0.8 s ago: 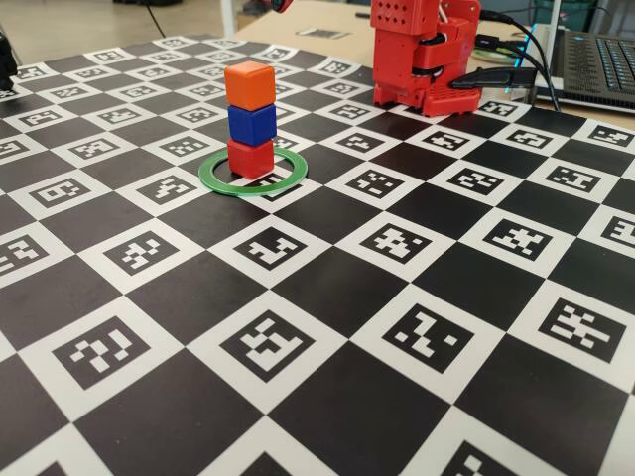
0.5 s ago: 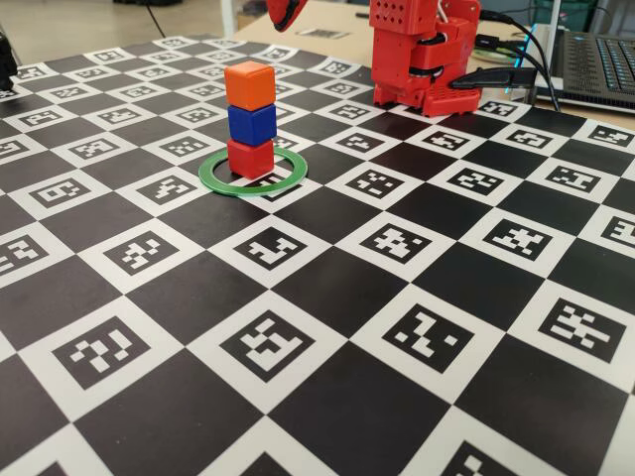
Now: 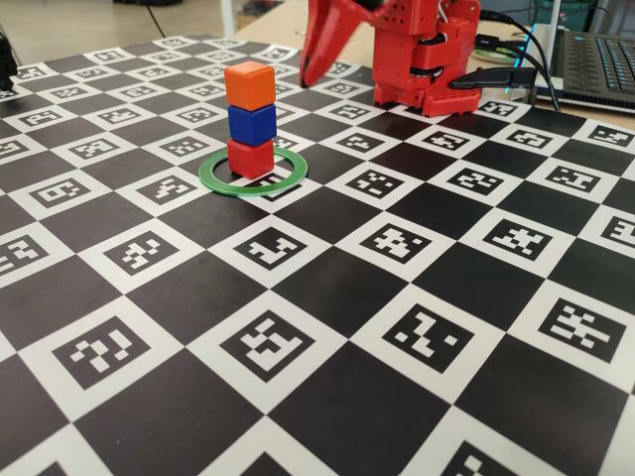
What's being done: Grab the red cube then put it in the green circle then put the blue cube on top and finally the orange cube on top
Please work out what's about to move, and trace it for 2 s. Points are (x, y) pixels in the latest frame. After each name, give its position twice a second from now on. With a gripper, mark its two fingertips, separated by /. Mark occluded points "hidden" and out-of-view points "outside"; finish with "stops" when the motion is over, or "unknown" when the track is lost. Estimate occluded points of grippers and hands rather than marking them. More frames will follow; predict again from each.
red robot gripper: (303, 86)/(308, 87) (334, 122)/(340, 122) stops

